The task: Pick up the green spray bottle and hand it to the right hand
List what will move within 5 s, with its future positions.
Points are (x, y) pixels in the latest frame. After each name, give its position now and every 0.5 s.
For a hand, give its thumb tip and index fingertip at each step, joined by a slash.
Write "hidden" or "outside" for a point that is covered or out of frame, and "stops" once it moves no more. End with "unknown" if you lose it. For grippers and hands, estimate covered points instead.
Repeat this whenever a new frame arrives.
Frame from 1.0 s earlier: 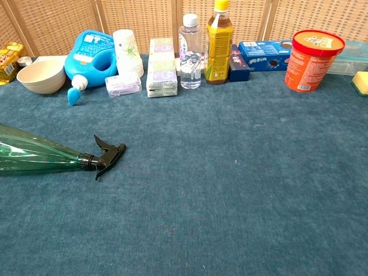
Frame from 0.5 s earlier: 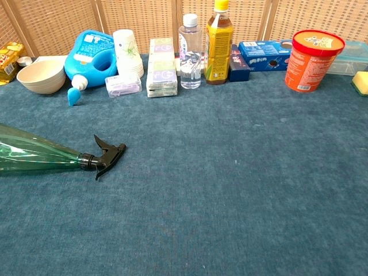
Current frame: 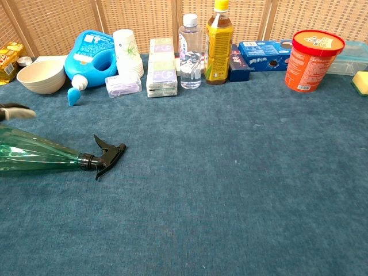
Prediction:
green spray bottle: (36, 152) (33, 153) (26, 129) (17, 62) (69, 41) (119, 33) (163, 41) (190, 36) (206, 39) (210, 38) (207, 34)
left robot hand: (0, 179)/(36, 114) (1, 184)/(38, 128) (7, 160)/(34, 112) (22, 107)/(38, 48) (79, 80)/(101, 18) (131, 58)/(151, 2) (173, 64)/(191, 14) (206, 48)/(223, 0) (222, 52)/(239, 3) (227, 53)/(244, 1) (223, 48)/(239, 0)

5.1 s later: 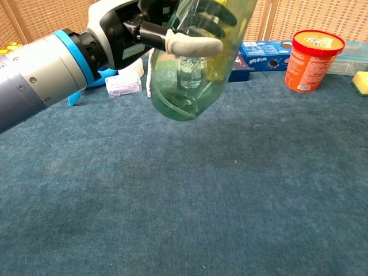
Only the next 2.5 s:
green spray bottle: (206, 33) (197, 33) (207, 29) (246, 35) (273, 37) (282, 36)
left robot hand: (222, 47)/(238, 0) (203, 57)/(207, 6) (171, 73)/(178, 8) (121, 64)/(127, 0) outside outside

